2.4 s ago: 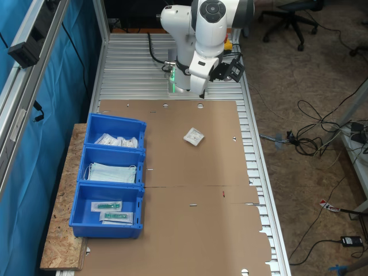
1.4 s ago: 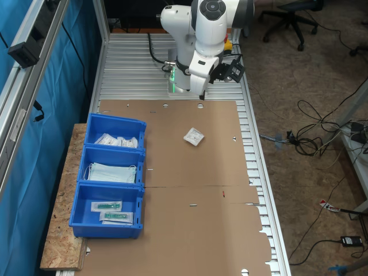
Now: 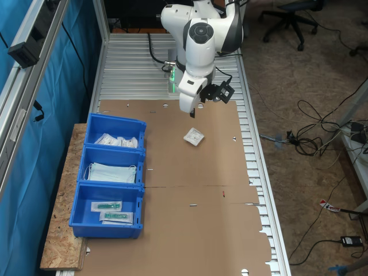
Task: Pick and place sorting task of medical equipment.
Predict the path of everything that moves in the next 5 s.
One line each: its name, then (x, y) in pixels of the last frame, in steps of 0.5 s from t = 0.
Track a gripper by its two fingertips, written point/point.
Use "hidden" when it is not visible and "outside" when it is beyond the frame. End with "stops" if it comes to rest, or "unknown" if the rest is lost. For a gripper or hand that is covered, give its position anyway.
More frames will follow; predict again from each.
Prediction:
white gauze packet: (194, 137) (194, 137) (194, 137) (194, 137) (194, 137) (194, 137) (200, 137) (205, 137) (205, 138) (206, 139) (207, 140)
white robot gripper: (193, 117)/(200, 104) (197, 124)/(205, 110) (201, 132)/(209, 119) (197, 138)/(208, 125) (191, 141)/(205, 129) (188, 142)/(202, 131) (188, 140)/(202, 128) (188, 140)/(202, 128) (189, 140)/(203, 129) (194, 142)/(208, 130) (199, 143)/(213, 132)

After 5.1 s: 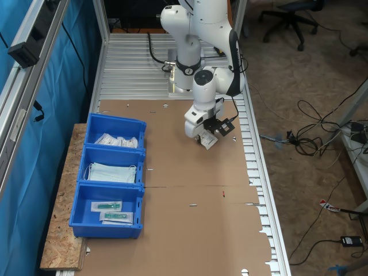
white gauze packet: (208, 140) (208, 140) (208, 140) (208, 140) (208, 140) (208, 140) (208, 139) (209, 138) (208, 137) (208, 137) (212, 132)
white robot gripper: (200, 144)/(214, 132) (200, 144)/(214, 132) (200, 144)/(214, 132) (200, 144)/(214, 132) (200, 144)/(214, 132) (200, 144)/(214, 132) (200, 143)/(213, 133) (202, 142)/(211, 134) (205, 139)/(208, 137) (206, 139)/(208, 136) (209, 133)/(212, 131)

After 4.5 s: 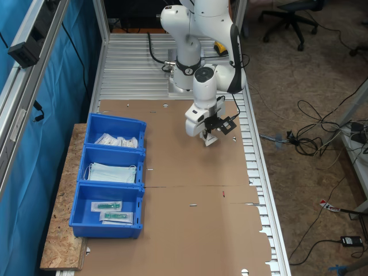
white gauze packet: (208, 137) (212, 132) (206, 125) (190, 120) (173, 117) (159, 115) (146, 118) (137, 118) (130, 119) (127, 122) (128, 124)
white robot gripper: (206, 139)/(208, 136) (209, 133)/(212, 131) (203, 126)/(205, 124) (187, 122)/(189, 119) (170, 118)/(172, 116) (156, 116)/(158, 114) (143, 118)/(145, 116) (133, 118)/(136, 116) (126, 118)/(128, 117) (123, 121)/(125, 119) (124, 123)/(126, 121)

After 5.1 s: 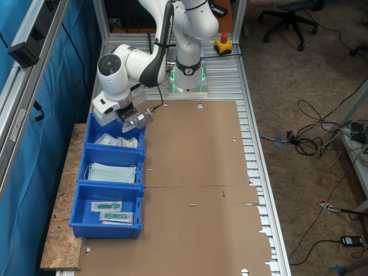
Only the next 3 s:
white gauze packet: (128, 124) (127, 125) (126, 126) (126, 128) (128, 137) stops
white robot gripper: (124, 123)/(126, 121) (123, 125)/(125, 123) (122, 125)/(125, 123) (121, 126)/(126, 123) (117, 130)/(131, 119) (120, 130)/(134, 119) (131, 129)/(144, 117)

